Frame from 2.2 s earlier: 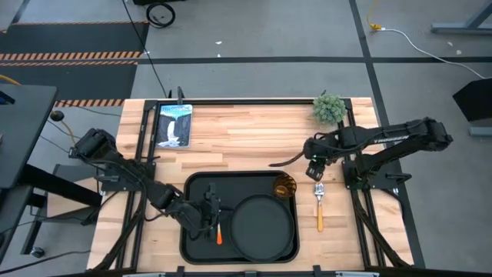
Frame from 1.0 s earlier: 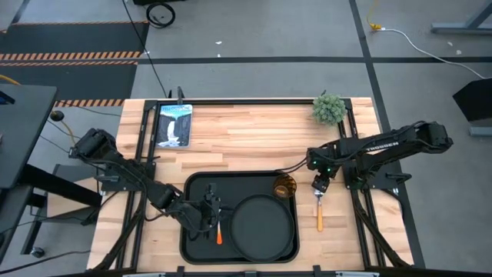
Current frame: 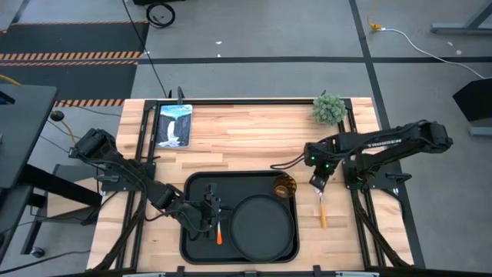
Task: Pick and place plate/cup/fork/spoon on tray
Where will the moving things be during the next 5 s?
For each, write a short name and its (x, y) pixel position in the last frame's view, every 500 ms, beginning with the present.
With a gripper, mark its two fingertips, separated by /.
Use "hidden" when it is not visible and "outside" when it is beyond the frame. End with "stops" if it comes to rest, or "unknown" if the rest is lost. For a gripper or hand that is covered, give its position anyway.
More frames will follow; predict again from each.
spoon with yellow handle: (321, 203) (300, 203) (278, 202) (259, 201) (246, 196) (242, 191) (239, 192) (225, 201) (212, 224) stops
left gripper: (233, 209)/(230, 220) (238, 205)/(236, 215) (243, 201)/(242, 211) (247, 198)/(248, 207) (246, 199)/(248, 206) (245, 200)/(245, 202) (242, 201)/(242, 204) (229, 212)/(228, 215) (218, 235)/(217, 237) (212, 234)/(211, 236) (210, 235)/(208, 237)
right gripper: (316, 188)/(321, 190) (295, 186)/(299, 188) (275, 184)/(278, 187) (256, 181)/(259, 184) (246, 176)/(247, 180) (248, 168)/(244, 176) (255, 164)/(252, 174) (274, 150)/(274, 160) (272, 146)/(272, 157) stops

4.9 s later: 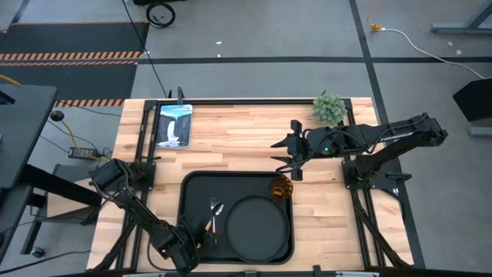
spoon with yellow handle: (209, 224) (208, 223) (203, 221) (198, 219) (194, 219) (193, 220) (197, 223) (199, 225) (200, 225) (204, 223) (206, 223)
left gripper: (210, 235)/(208, 237) (208, 234)/(207, 236) (205, 233)/(203, 235) (200, 232)/(199, 234) (198, 231)/(197, 233) (198, 231)/(196, 234) (202, 232)/(201, 235) (205, 234)/(204, 236) (206, 234)/(204, 237) (210, 235)/(208, 237) (215, 235)/(213, 238)

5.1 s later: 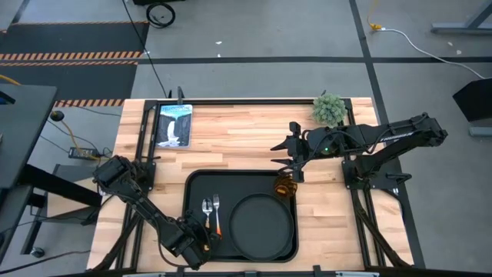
left gripper: (216, 235)/(214, 238) (216, 231)/(213, 240) (227, 217)/(219, 230) (237, 203)/(226, 214) (232, 208)/(221, 220) (227, 212)/(217, 225) (223, 212)/(212, 224) (233, 202)/(217, 213) (231, 192)/(213, 203) (224, 181)/(208, 193) (214, 170)/(204, 179)
right gripper: (270, 149)/(271, 160) (270, 149)/(271, 160) (270, 149)/(271, 160) (270, 149)/(271, 160) (271, 151)/(272, 161) (273, 152)/(273, 163) (280, 158)/(281, 168) (291, 164)/(293, 174) (297, 164)/(298, 173) (299, 159)/(300, 168) (301, 152)/(300, 160)

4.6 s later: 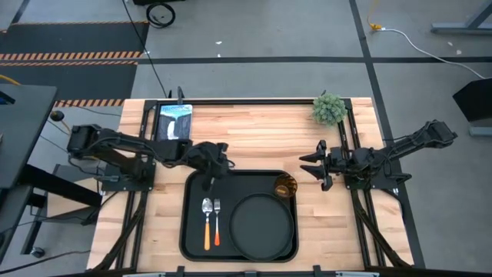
left gripper: (222, 178)/(207, 191) (212, 168)/(204, 175) (201, 158)/(201, 160) (198, 160)/(197, 161) (194, 161)/(193, 163) (190, 162)/(189, 164) stops
right gripper: (299, 158)/(300, 166) (301, 151)/(301, 159) (304, 144)/(301, 152) stops

